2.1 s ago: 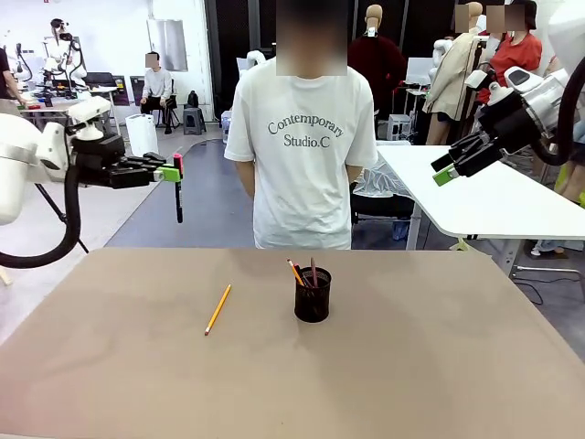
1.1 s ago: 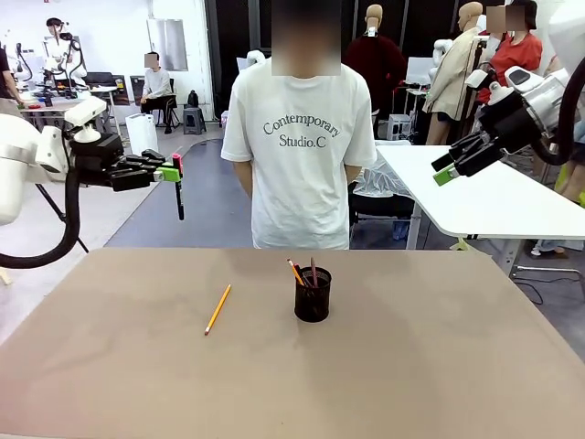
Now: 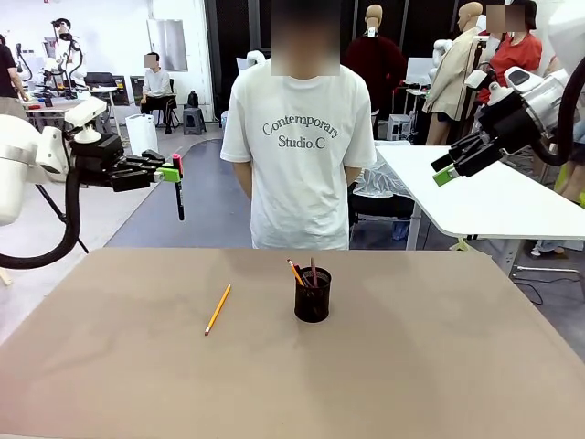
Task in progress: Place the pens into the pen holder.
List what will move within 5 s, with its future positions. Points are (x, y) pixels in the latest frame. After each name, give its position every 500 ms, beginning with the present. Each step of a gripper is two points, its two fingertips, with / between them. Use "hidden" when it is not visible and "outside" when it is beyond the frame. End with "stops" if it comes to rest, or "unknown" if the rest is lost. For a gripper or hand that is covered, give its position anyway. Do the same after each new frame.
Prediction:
black marker with pink cap: (179, 187) (239, 226) (270, 239) (283, 235) (295, 231) (308, 240) (313, 257) (312, 278) (311, 291) stops
robot's left gripper: (183, 181)/(186, 178) (249, 223)/(251, 219) (292, 240)/(293, 237) (292, 241)/(293, 238) (299, 226)/(299, 222) (314, 232)/(314, 229) (320, 239)/(320, 236) (319, 243)/(320, 230) (313, 247)/(317, 225) (312, 250)/(317, 227) (298, 249)/(305, 227)

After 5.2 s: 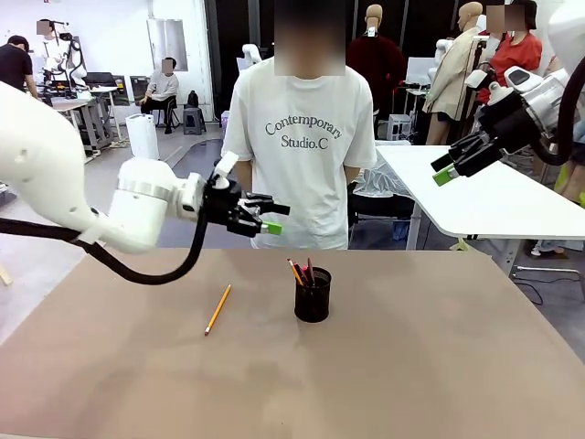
robot's left gripper: (284, 234)/(292, 214) (255, 225)/(263, 209) (209, 244)/(219, 226) (213, 260)/(215, 238) (209, 261)/(213, 240) (210, 261)/(211, 239) (208, 267)/(193, 243) (212, 275)/(190, 257) (211, 280)/(189, 262) (218, 289)/(190, 274) (225, 296)/(196, 286)

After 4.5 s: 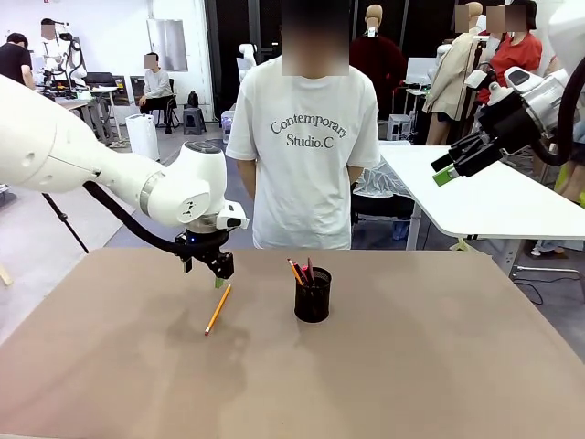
yellow pencil: (218, 309) (218, 309) (218, 309) (218, 309) (218, 309) (218, 309) (212, 309) (219, 302) (239, 279) (262, 252) (267, 247)
robot's left gripper: (218, 289)/(190, 274) (225, 296)/(196, 286) (232, 302)/(203, 292) (236, 307)/(207, 297) (238, 307)/(209, 297) (232, 304)/(214, 298) (224, 301)/(220, 300) (227, 297)/(225, 297) (251, 265)/(249, 265) (274, 239)/(272, 240) (276, 234)/(275, 234)

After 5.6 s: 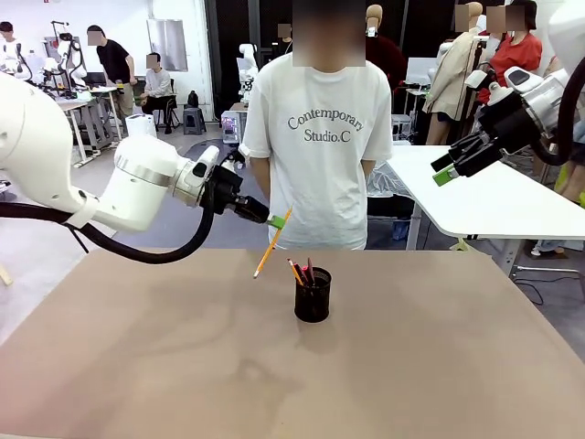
yellow pencil: (273, 241) (289, 236) (304, 230) (320, 225) (322, 231) (324, 237) (315, 269) (308, 284) stops
robot's left gripper: (285, 226)/(284, 226) (291, 212)/(292, 212) (316, 222)/(316, 221) (322, 212)/(322, 210) (324, 213)/(324, 212) (327, 226)/(328, 225) (325, 231)/(326, 224) (321, 235)/(324, 220) (319, 237)/(323, 219) stops

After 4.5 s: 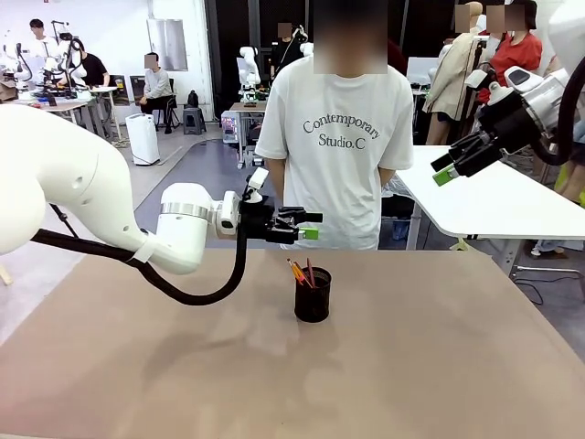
robot's left gripper: (319, 237)/(323, 219) (315, 236)/(321, 219) (289, 215)/(300, 199) (255, 198)/(267, 185) (230, 168)/(240, 153) (212, 168)/(219, 153) (205, 173)/(211, 158) stops

